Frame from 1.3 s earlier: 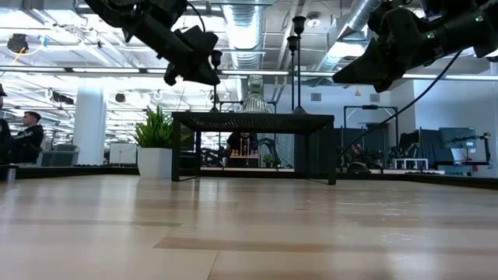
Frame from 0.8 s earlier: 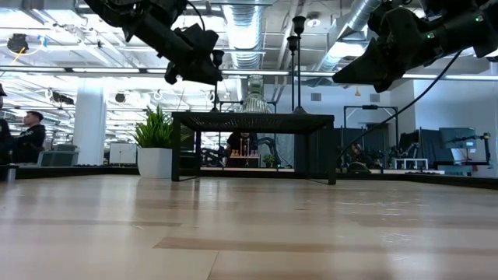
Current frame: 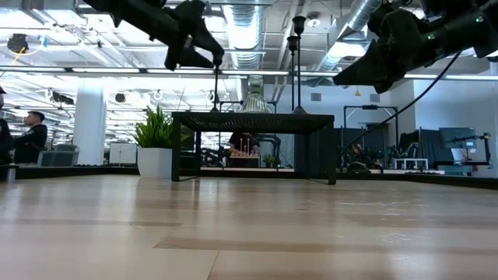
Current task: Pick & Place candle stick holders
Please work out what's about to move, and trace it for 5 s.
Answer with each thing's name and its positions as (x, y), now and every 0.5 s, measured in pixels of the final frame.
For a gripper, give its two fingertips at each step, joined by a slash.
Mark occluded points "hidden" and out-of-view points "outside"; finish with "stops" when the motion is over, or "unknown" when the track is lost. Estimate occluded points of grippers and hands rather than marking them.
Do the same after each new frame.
robot's left gripper: (214, 68)/(223, 56) (192, 57)/(194, 46) (189, 38)/(189, 38) (153, 20)/(153, 20) (121, 10)/(121, 10) (118, 25)/(118, 25) (118, 25)/(118, 25) (118, 24)/(118, 24) (122, 37)/(122, 36) (117, 85)/(117, 85) (114, 106)/(114, 106)
robot's right gripper: (334, 81)/(334, 81) (334, 82)/(334, 82) (335, 75)/(335, 75) (359, 35)/(359, 35) (393, 13)/(393, 13) outside (396, 48)/(396, 48) (393, 69)/(393, 69) stops

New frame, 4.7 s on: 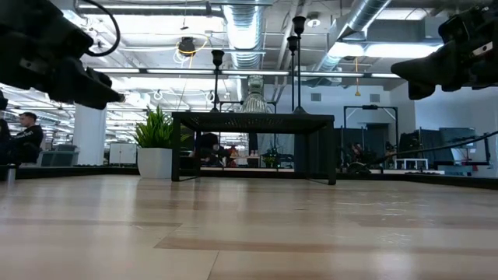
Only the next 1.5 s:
robot's left gripper: (115, 97)/(115, 96) (113, 115)/(112, 115) (108, 134)/(107, 134) (104, 144)/(103, 144)

